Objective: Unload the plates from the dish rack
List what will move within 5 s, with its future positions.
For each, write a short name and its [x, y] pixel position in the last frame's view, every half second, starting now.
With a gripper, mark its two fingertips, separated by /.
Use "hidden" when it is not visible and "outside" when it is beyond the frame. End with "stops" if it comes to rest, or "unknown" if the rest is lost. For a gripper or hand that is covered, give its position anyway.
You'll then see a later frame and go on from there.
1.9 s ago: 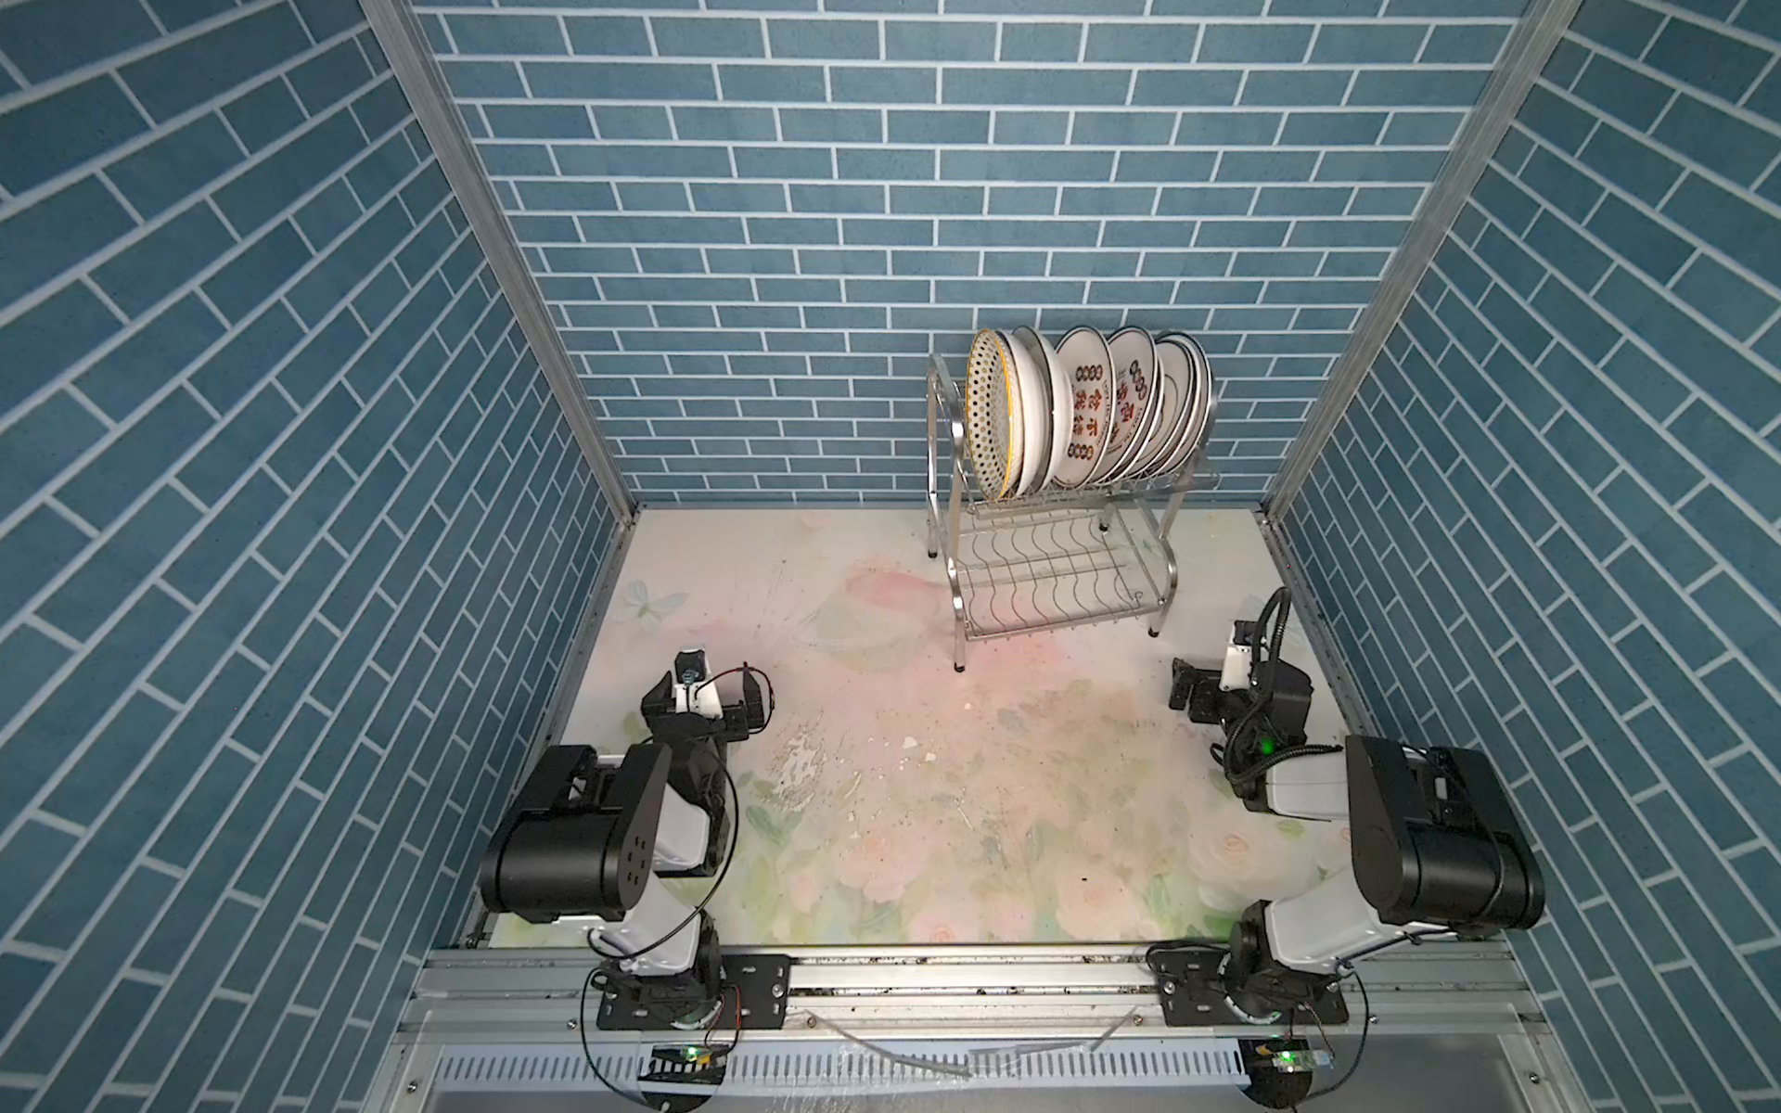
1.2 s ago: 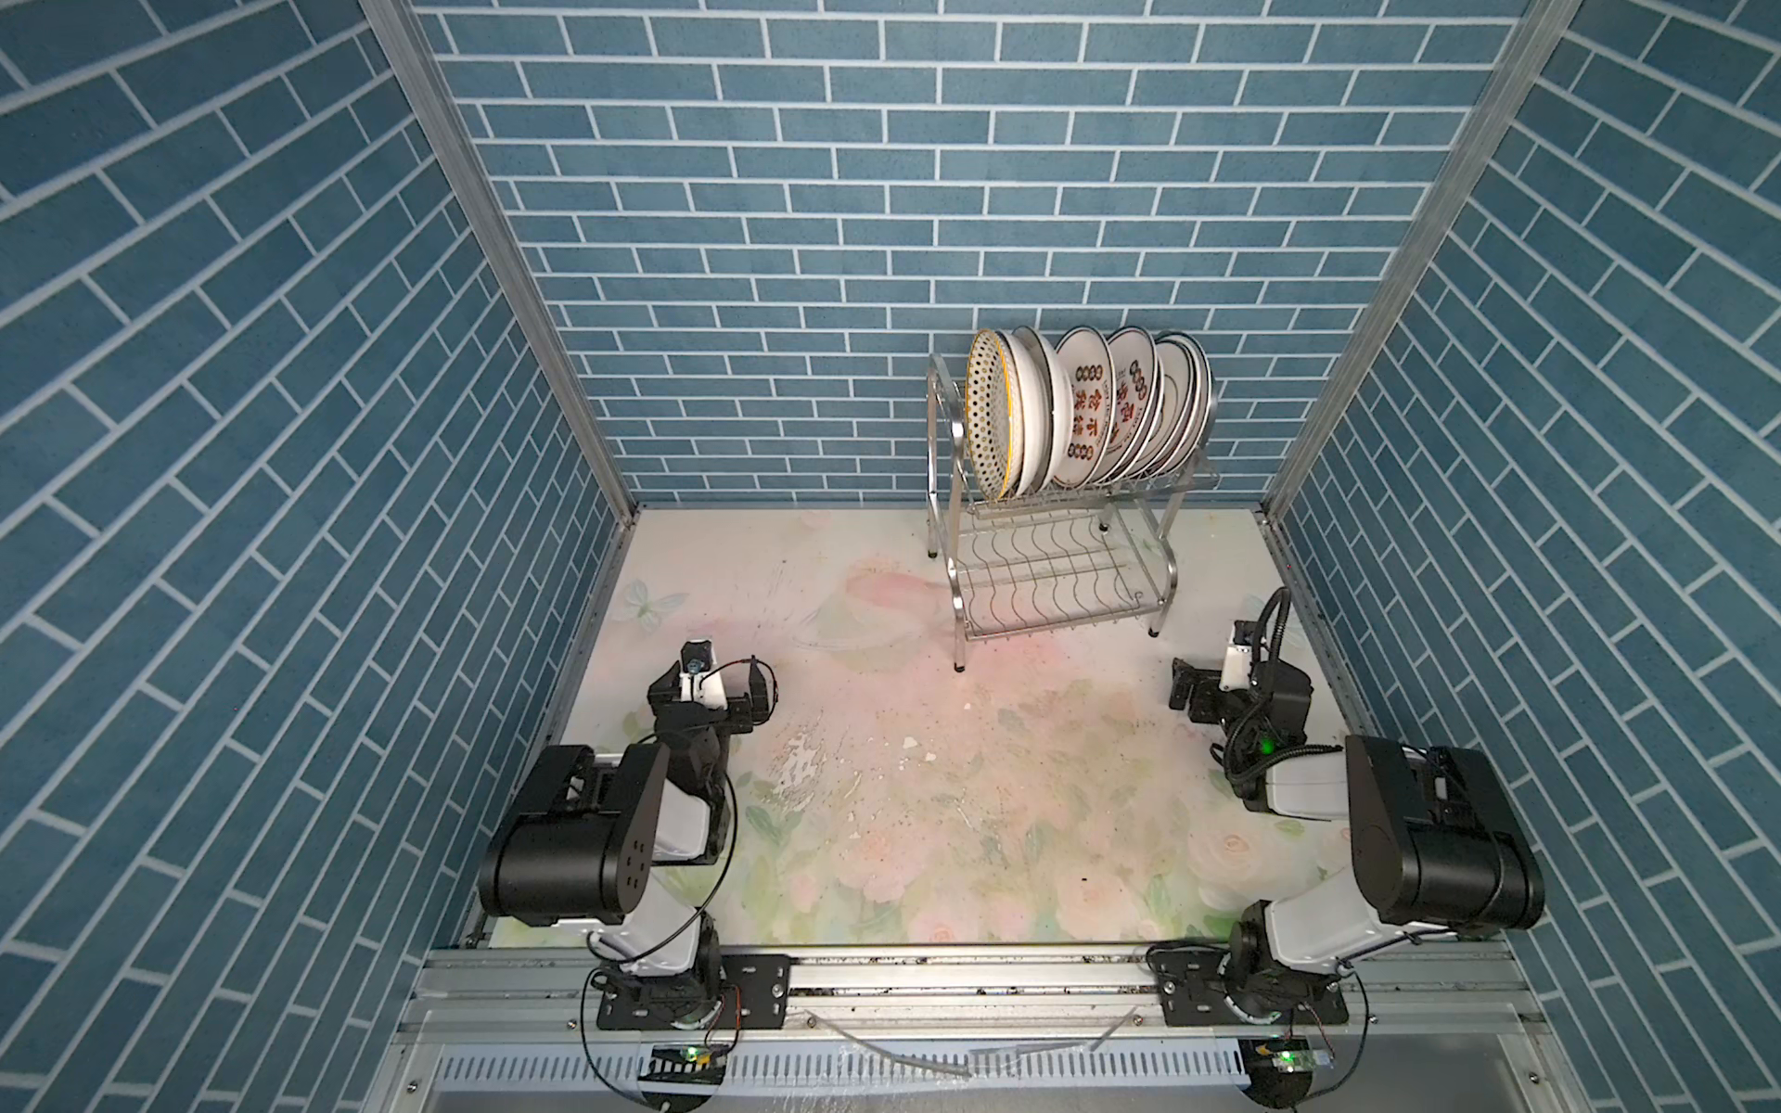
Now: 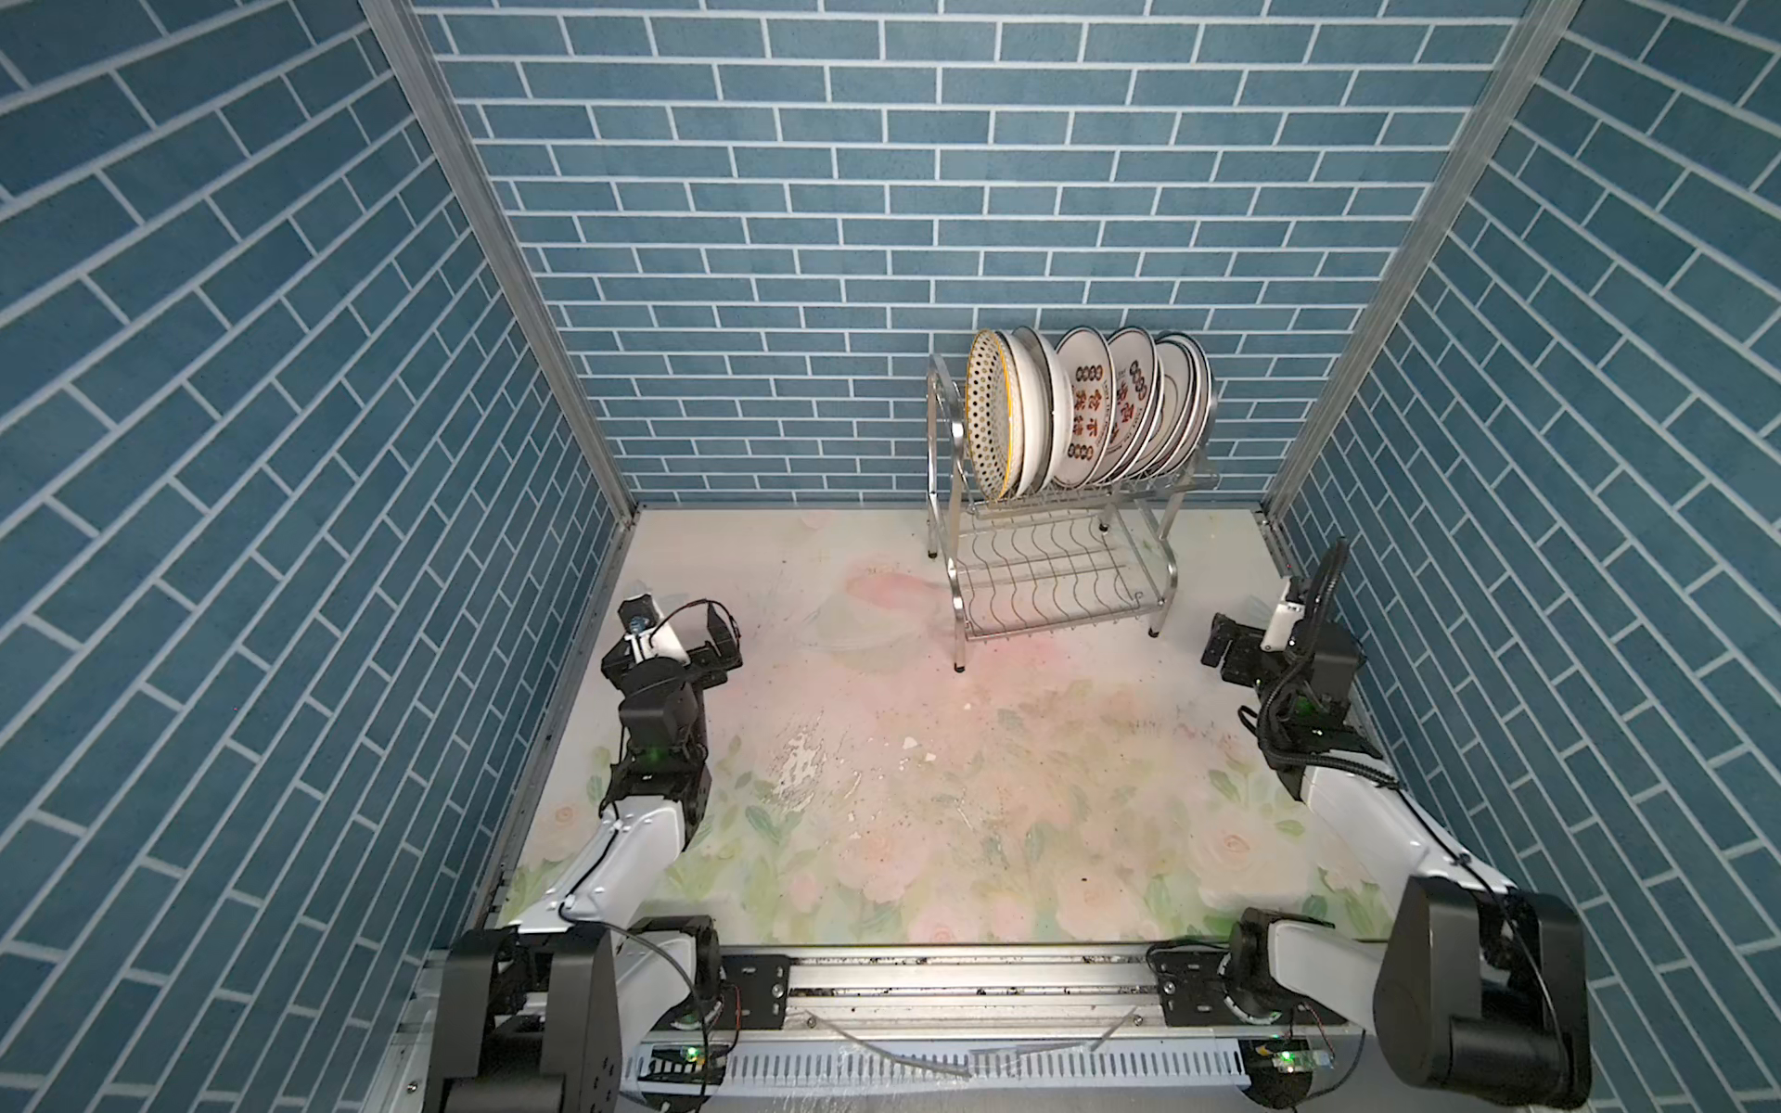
robot's left gripper: [636, 629]/[710, 607] [751, 614]/[821, 609] [750, 639]/[822, 636] [745, 650]/[819, 642] [744, 665]/[817, 653] [752, 672]/[824, 661] stops
robot's right gripper: [1217, 619]/[1288, 636] [1218, 616]/[1289, 636] [1147, 586]/[1217, 593] [1050, 544]/[1122, 535] [990, 504]/[1062, 495] [967, 459]/[1019, 457] [963, 435]/[1003, 435] [992, 437]/[1025, 439] [988, 431]/[1021, 433] [997, 424]/[1022, 427] [1004, 427]/[1019, 427]

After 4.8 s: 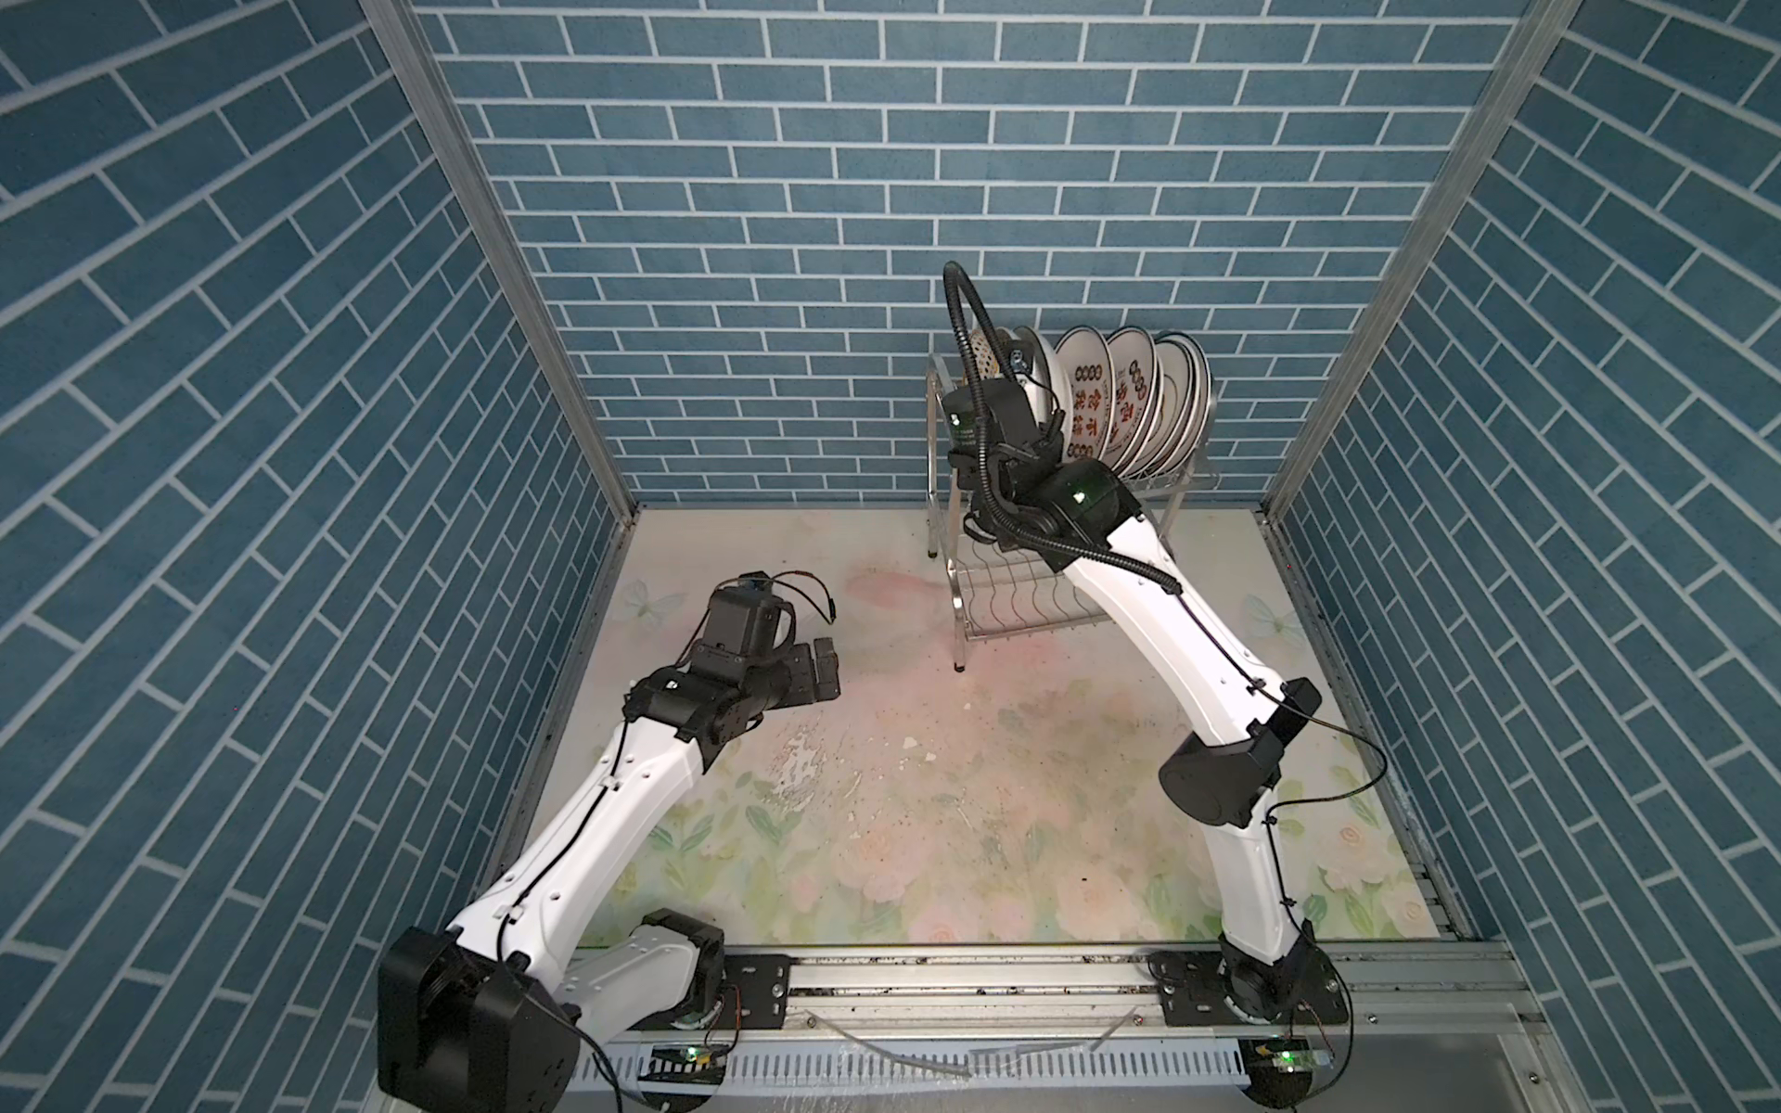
yellow-rimmed dotted plate: [993, 415] [993, 415] [991, 415] [988, 412] [990, 405] [988, 406] [991, 401] [991, 359] [1004, 340] [1028, 332] [1032, 339]
robot's right gripper: [1001, 427]/[1021, 428] [1011, 424]/[1022, 425] [1012, 421]/[1021, 421] [1011, 415]/[1018, 415] [1017, 410]/[1021, 411] [1017, 406]/[1021, 406] [1018, 398]/[1022, 398] [1033, 362]/[1038, 362] [1049, 345]/[1054, 345] [1082, 327]/[1088, 328] [1091, 325]/[1096, 326]

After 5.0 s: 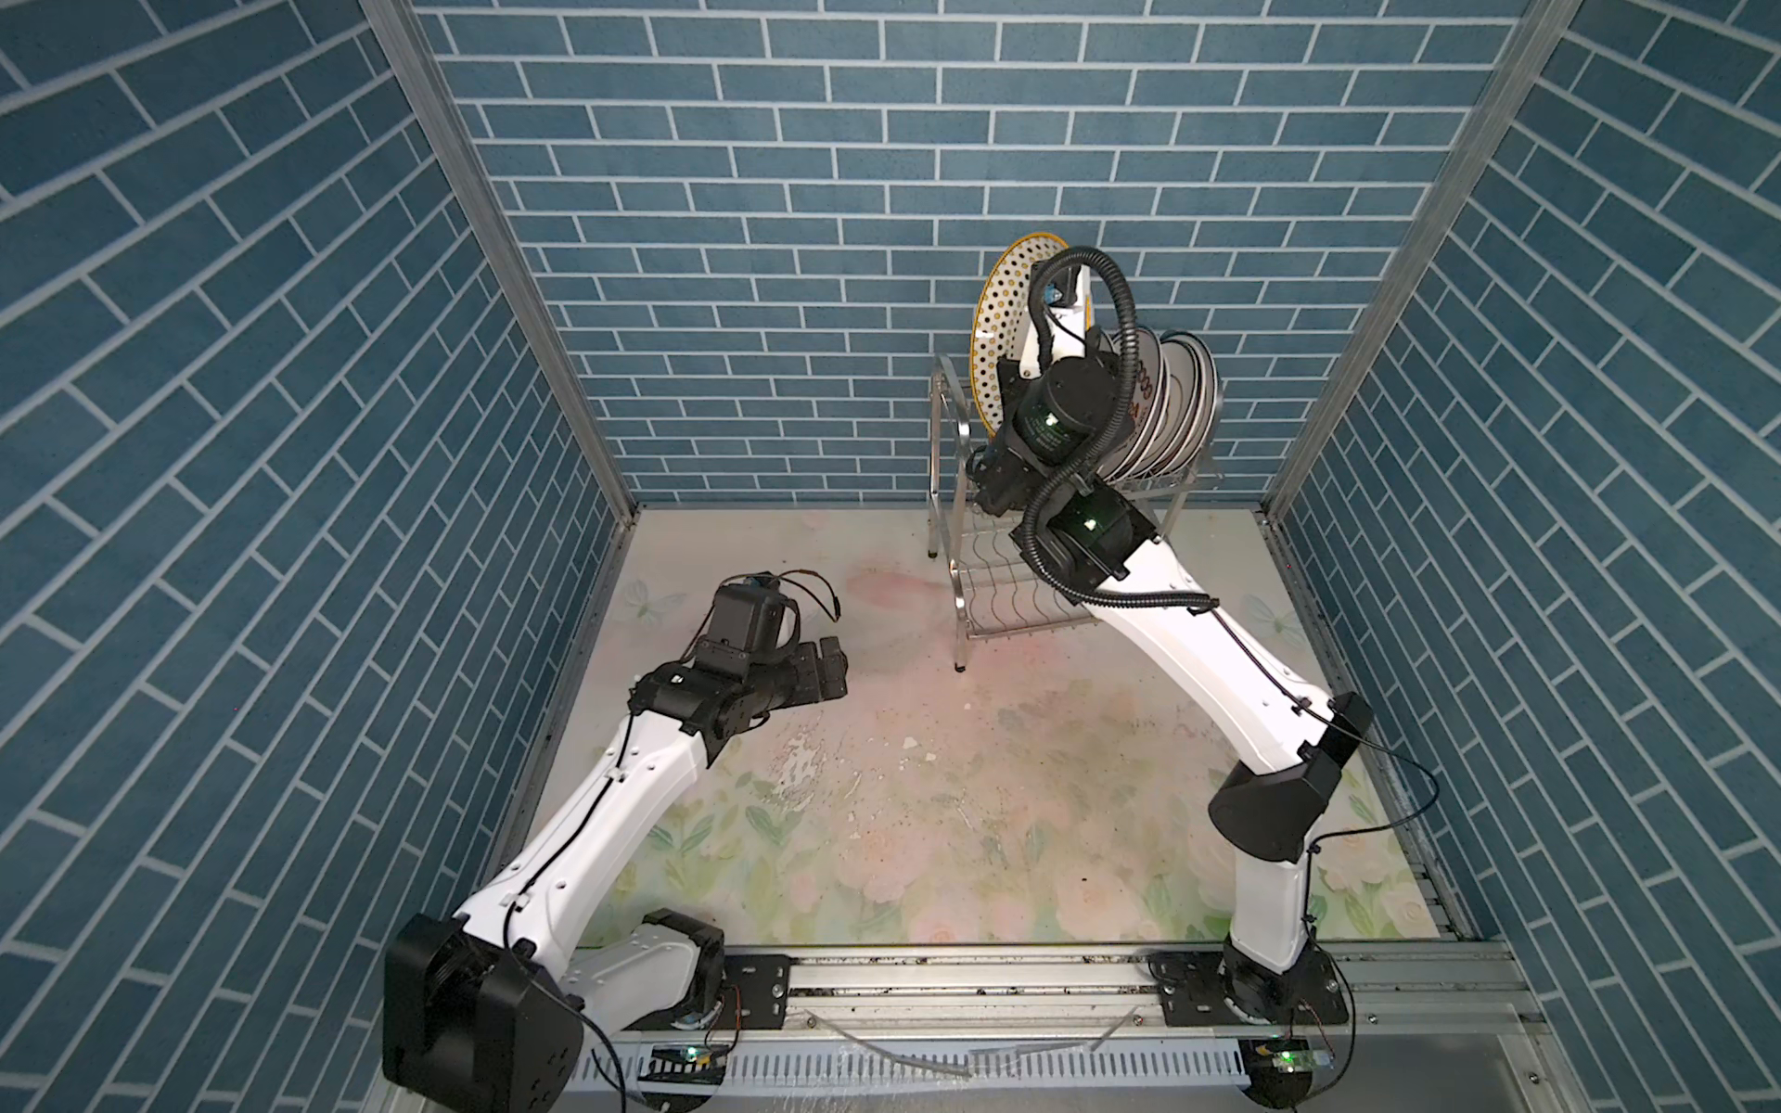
yellow-rimmed dotted plate: [1032, 339] [1060, 337] [1081, 374] [1120, 452] [1155, 593] [1117, 700] [1031, 730] [985, 735] [968, 735] [962, 740] [955, 745]
robot's left gripper: [778, 674]/[845, 662] [779, 674]/[846, 661] [786, 674]/[852, 662] [800, 676]/[864, 666] [821, 688]/[884, 680] [846, 723]/[906, 717] [866, 735]/[919, 727] [881, 741]/[926, 731] [893, 742]/[918, 735] [895, 754]/[908, 750] [892, 753]/[895, 752]
robot's right gripper: [1092, 326]/[1098, 326] [1129, 325]/[1135, 325] [1159, 364]/[1165, 365] [1194, 429]/[1200, 430] [1243, 586]/[1248, 587] [1199, 687]/[1203, 688] [1096, 718]/[1100, 719] [1054, 724]/[1057, 725] [1033, 725]/[1036, 726] [1025, 727]/[1028, 728] [1018, 737]/[1021, 737]

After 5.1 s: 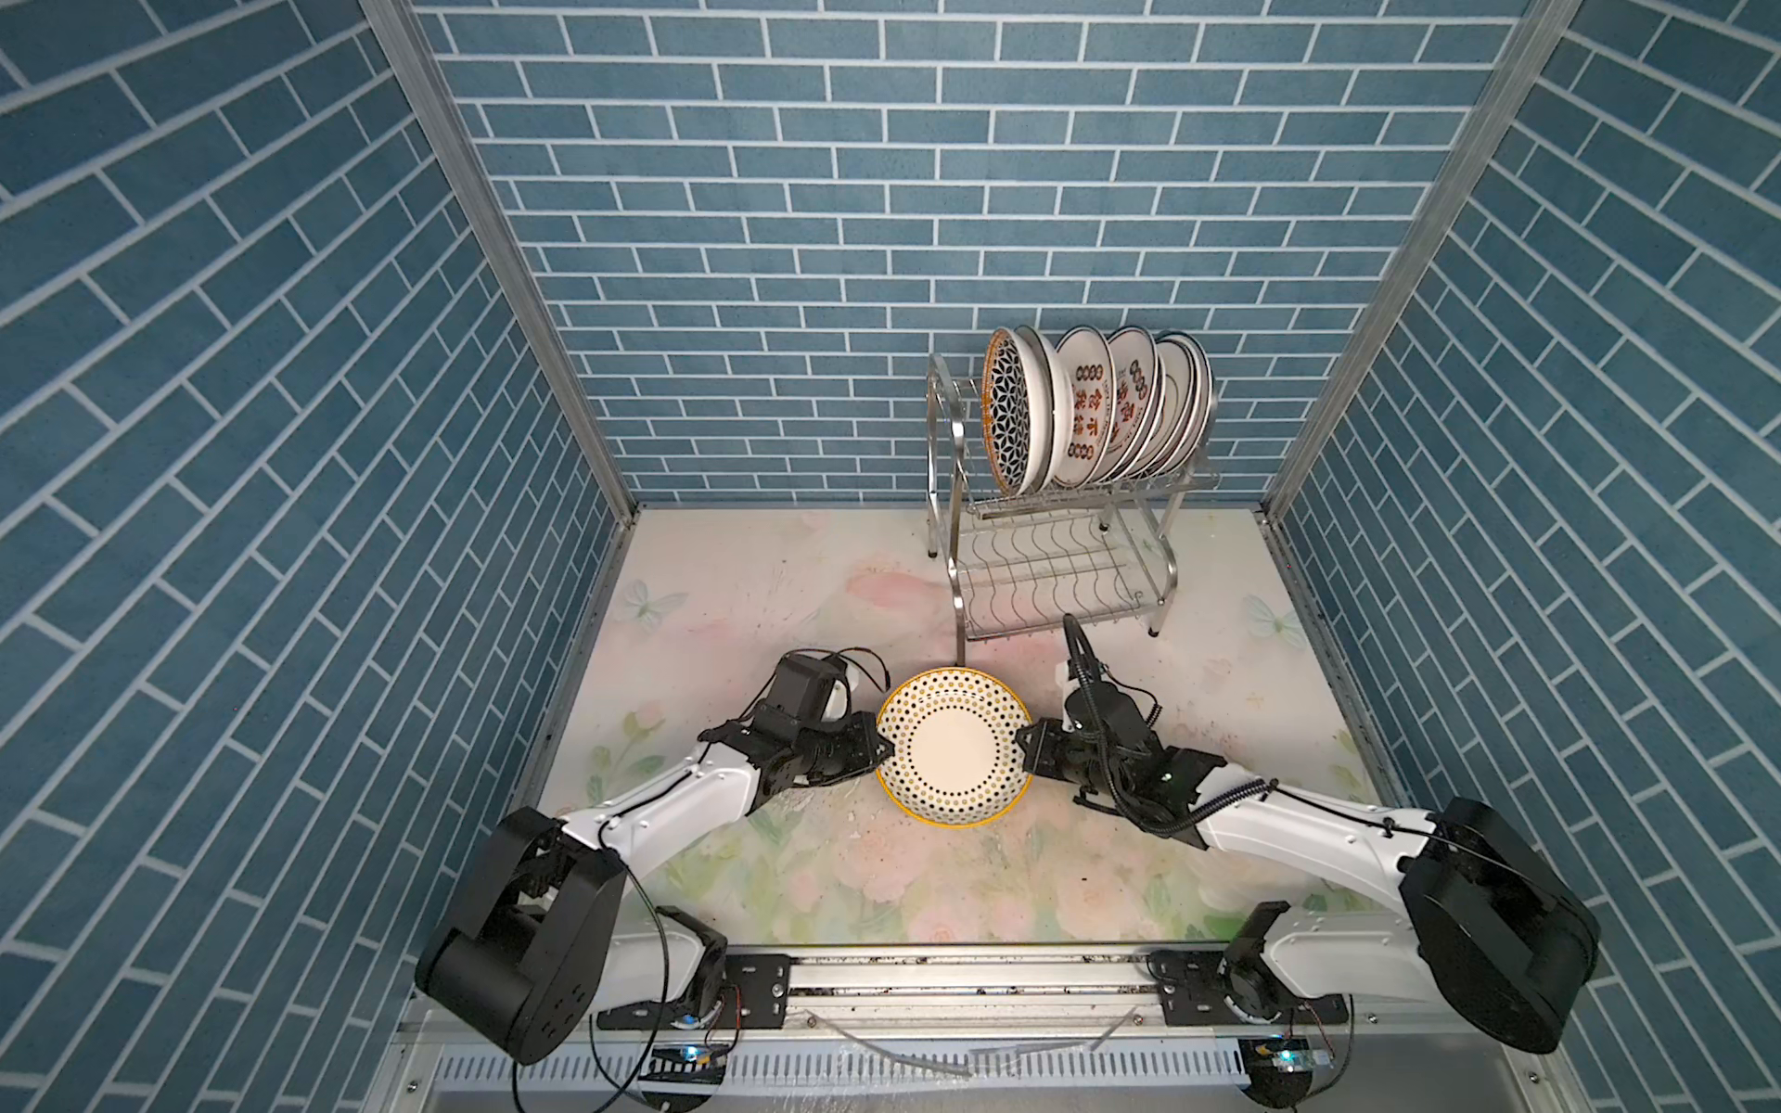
yellow-rimmed dotted plate: [954, 746] [949, 757] [941, 774] [944, 781] [996, 774] [1055, 758] [1101, 743] [1119, 738] stops
robot's left gripper: [891, 753]/[894, 752] [885, 762]/[888, 761] [877, 776]/[879, 775] [873, 783]/[876, 782] [926, 777]/[929, 776] [1010, 735]/[1013, 735] [1046, 736]/[1050, 736] [1055, 732]/[1060, 731] [1054, 730]/[1076, 724] [1011, 737]/[1047, 726] [931, 695]/[974, 689]
robot's right gripper: [1017, 736]/[1020, 737] [998, 723]/[1022, 730] [997, 716]/[1030, 726] [1026, 716]/[1062, 728] [1116, 712]/[1154, 735] [1165, 688]/[1205, 720] [1191, 674]/[1230, 709] [1190, 670]/[1229, 705] [1188, 663]/[1227, 697] [1188, 658]/[1228, 692] [1231, 553]/[1286, 586]

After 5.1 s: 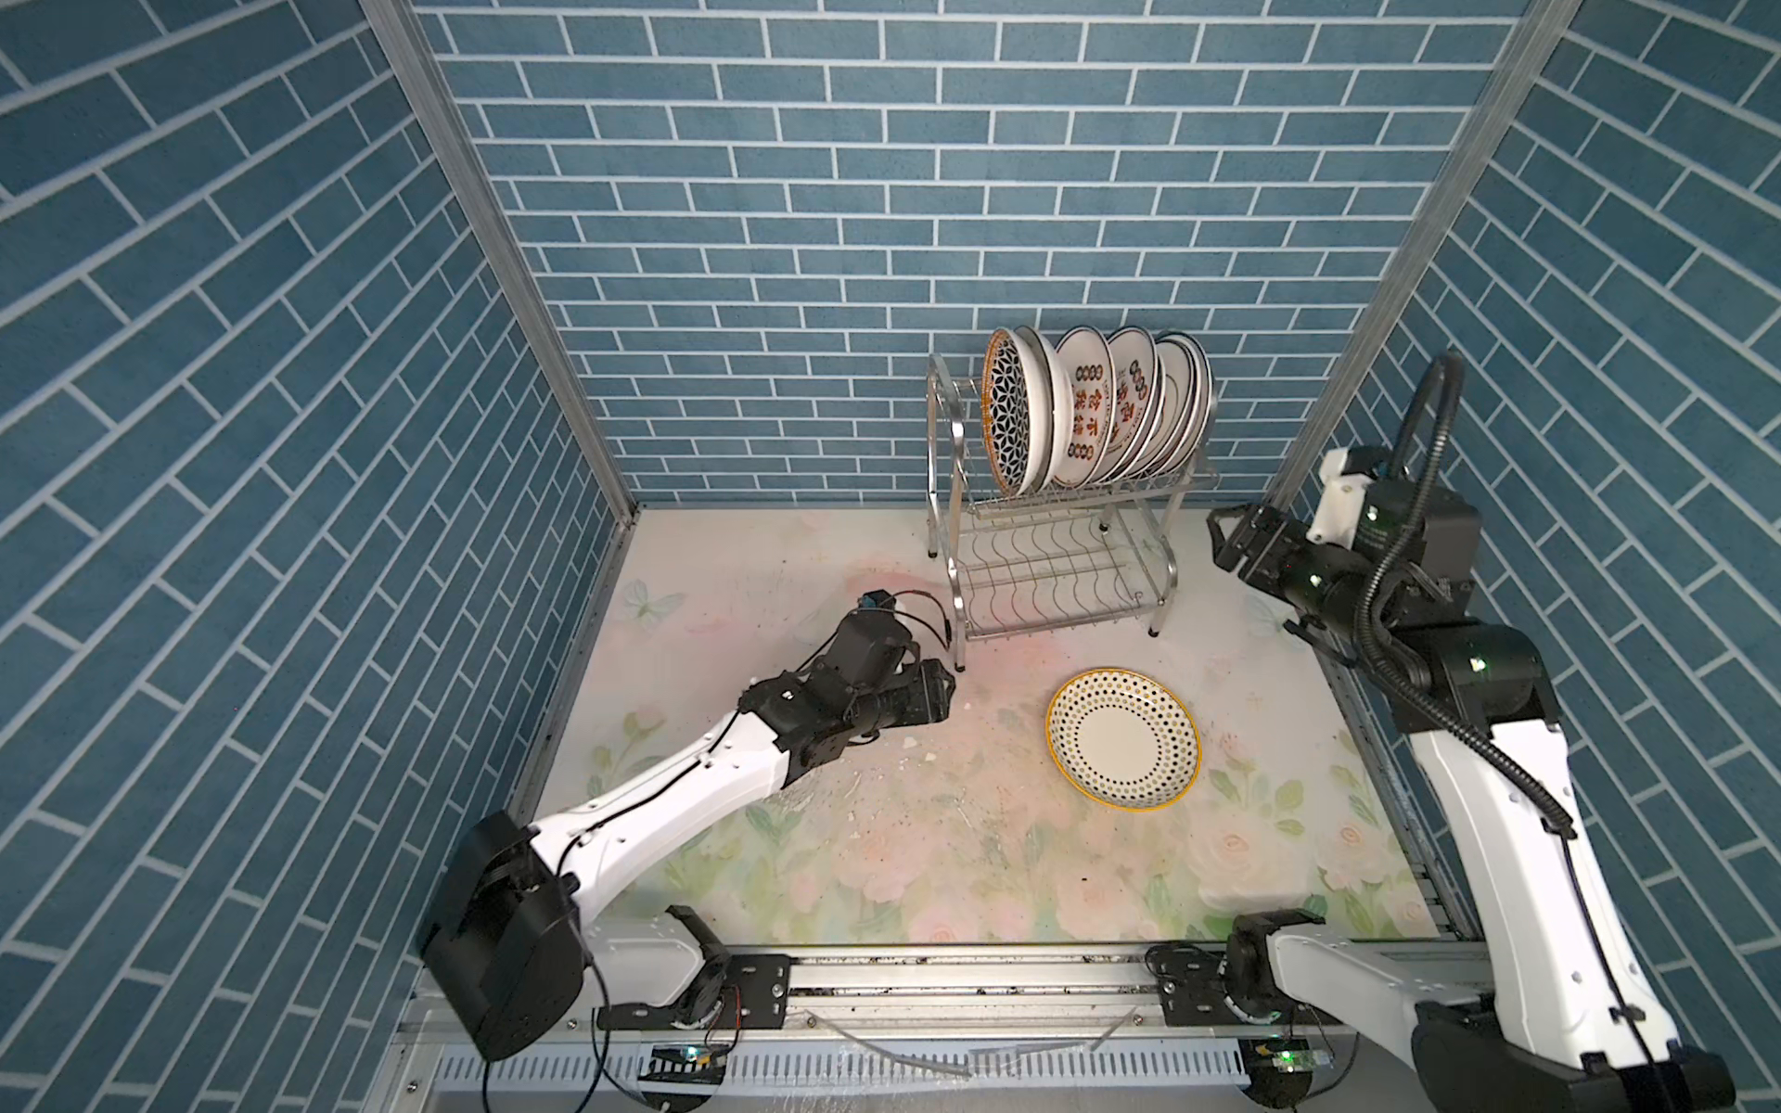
robot's left gripper: [909, 688]/[954, 683] [825, 683]/[876, 677] [799, 687]/[851, 679] stops
robot's right gripper: [1215, 519]/[1273, 547] [1046, 420]/[1115, 421] [973, 447]/[1045, 431] [975, 433]/[1040, 422] [973, 435]/[1033, 426] [984, 430]/[1043, 422] [993, 427]/[1042, 422] [1009, 419]/[1038, 417] [1022, 410]/[1036, 409] [1025, 407]/[1033, 406] [1016, 401]/[1024, 401]

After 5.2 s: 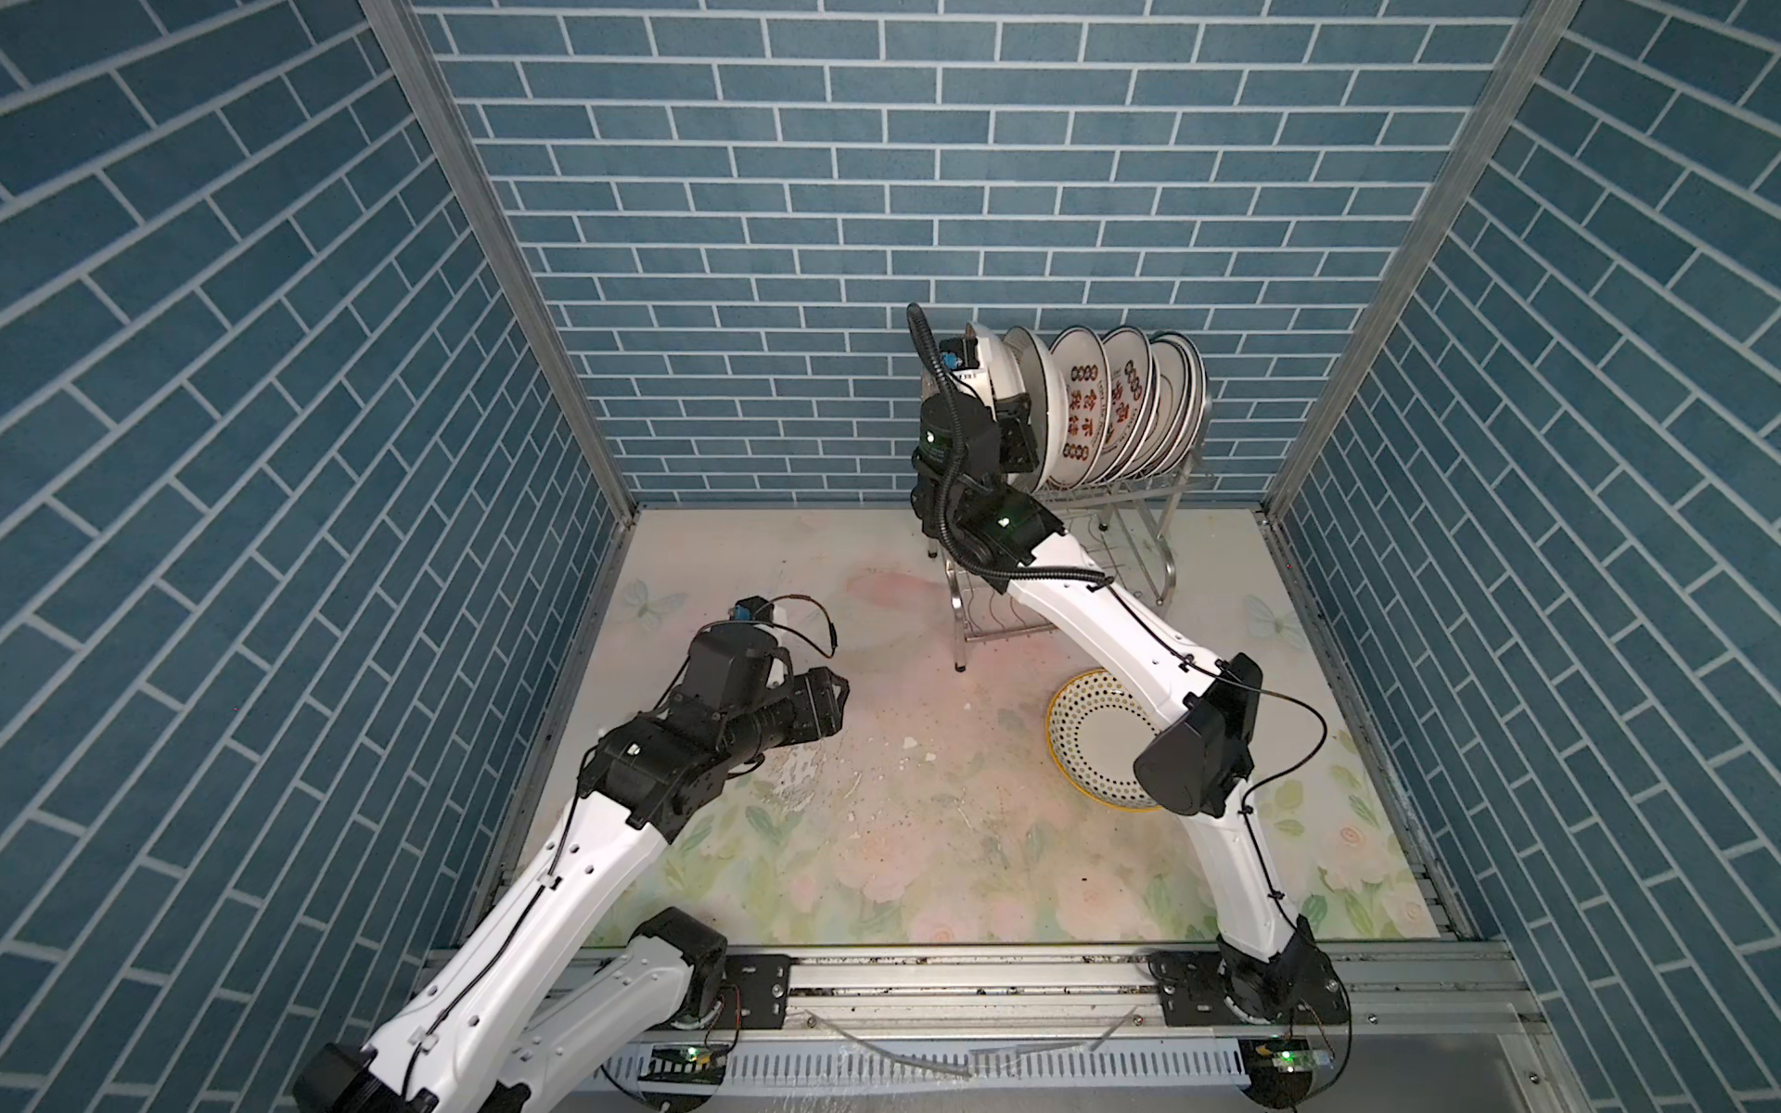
orange-rimmed black patterned plate: [993, 409] [991, 397] [996, 400] [1032, 376] [1072, 347] [1121, 334] [1250, 403] [1364, 587] [1287, 685] [1208, 746] [1163, 757]
robot's left gripper: [797, 696]/[846, 686] [797, 696]/[847, 686] [803, 695]/[852, 686] [812, 691]/[858, 682] [820, 690]/[865, 680] [837, 686]/[880, 677] [904, 679]/[947, 677] [970, 703]/[1012, 706] [972, 731]/[1012, 733] [979, 731]/[1017, 732] [998, 734]/[1033, 734]
robot's right gripper: [1014, 396]/[1021, 395] [1013, 387]/[1021, 386] [1018, 393]/[1026, 392] [1022, 373]/[1030, 372] [1053, 350]/[1062, 349] [1178, 327]/[1189, 328] [1321, 398]/[1334, 400] [1437, 592]/[1450, 596] [1348, 708]/[1359, 710] [1270, 738]/[1278, 740] [1193, 741]/[1200, 743]

